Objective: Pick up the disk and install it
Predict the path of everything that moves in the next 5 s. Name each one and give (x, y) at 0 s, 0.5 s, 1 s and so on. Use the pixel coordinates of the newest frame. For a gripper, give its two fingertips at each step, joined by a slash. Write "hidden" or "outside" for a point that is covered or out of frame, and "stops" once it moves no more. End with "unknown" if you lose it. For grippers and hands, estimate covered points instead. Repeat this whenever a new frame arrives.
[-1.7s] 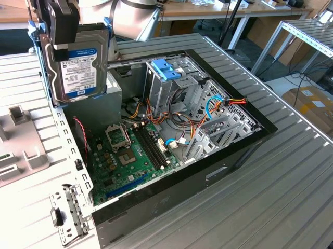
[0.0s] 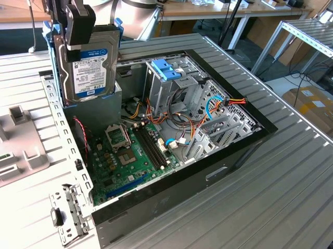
hard disk in blue caddy: (85, 65) (92, 66) (96, 67) (100, 68) (104, 68) (107, 69) (110, 70) (113, 71) (116, 72) (118, 74) (120, 75)
gripper: (69, 52)/(76, 62) (73, 52)/(80, 62) (81, 53)/(88, 63) (84, 53)/(91, 64) (88, 54)/(95, 64) (91, 54)/(98, 64) (96, 55)/(103, 65) (98, 56)/(105, 66) (101, 58)/(108, 68) (103, 59)/(110, 70) (105, 61)/(112, 71)

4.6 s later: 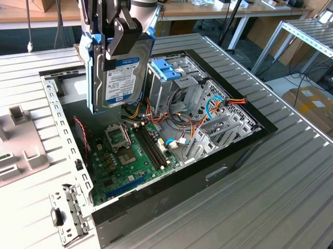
hard disk in blue caddy: (119, 74) (121, 75) (123, 77) (125, 79) (127, 81) (130, 83) (132, 85) (134, 88) (136, 90) (138, 93) (141, 95)
gripper: (103, 60)/(111, 70) (105, 61)/(113, 72) (107, 63)/(115, 73) (109, 65)/(117, 75) (112, 67)/(120, 78) (114, 70)/(123, 81) (116, 72)/(125, 83) (119, 74)/(127, 85) (121, 76)/(130, 88) (123, 79)/(132, 90) (126, 82)/(135, 93)

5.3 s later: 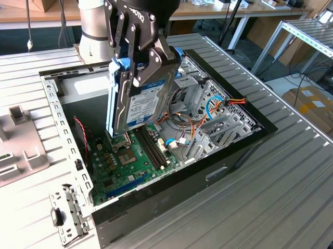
hard disk in blue caddy: (142, 96) (146, 100) (149, 103) (152, 105) (154, 108) (157, 111) (160, 114) (162, 116) (166, 120) (169, 123) (173, 126)
gripper: (128, 83)/(137, 95) (132, 87)/(141, 99) (134, 89)/(144, 102) (138, 92)/(147, 105) (140, 95)/(150, 108) (143, 98)/(153, 111) (146, 100)/(156, 113) (149, 103)/(159, 116) (152, 105)/(162, 119) (155, 109)/(166, 122) (158, 111)/(169, 125)

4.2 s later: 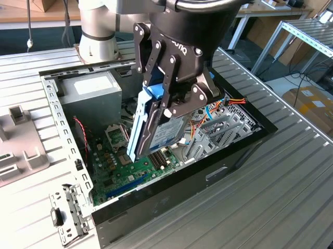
hard disk in blue caddy: (168, 121) (171, 124) (175, 125) (180, 124) (185, 123) (190, 122) (194, 121) (198, 119) (202, 118) (205, 116) (208, 115)
gripper: (153, 107)/(164, 121) (156, 110)/(167, 124) (160, 113)/(171, 127) (165, 113)/(177, 126) (171, 111)/(182, 125) (177, 109)/(189, 123) (183, 107)/(195, 120) (190, 105)/(201, 118) (195, 104)/(206, 116) (197, 103)/(208, 115) (197, 103)/(209, 115)

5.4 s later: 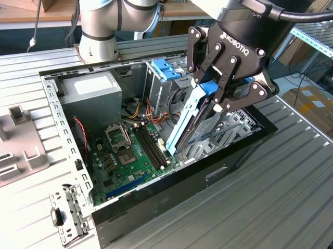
hard disk in blue caddy: (208, 115) (210, 116) (214, 115) (217, 114) (220, 113) (222, 112) (225, 111) (227, 111) (230, 110) (233, 108) (236, 107)
gripper: (197, 103)/(209, 115) (199, 104)/(210, 116) (201, 103)/(212, 116) (205, 102)/(217, 114) (208, 101)/(220, 113) (212, 100)/(223, 112) (214, 99)/(225, 111) (216, 98)/(227, 110) (219, 98)/(230, 109) (222, 97)/(233, 108) (225, 96)/(236, 107)

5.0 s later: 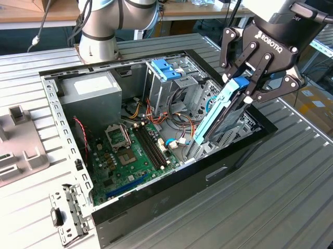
hard disk in blue caddy: (236, 107) (240, 104) (245, 101) (251, 97) (257, 93) (263, 89) (263, 89) (262, 90) (258, 91) (252, 91) (249, 91)
gripper: (225, 96)/(236, 107) (231, 92)/(242, 103) (237, 88)/(248, 99) (245, 84)/(256, 94) (252, 81)/(263, 91) (258, 77)/(269, 87) (260, 76)/(271, 86) (257, 77)/(269, 87) (254, 78)/(265, 88) (249, 79)/(259, 89) (245, 80)/(256, 90)

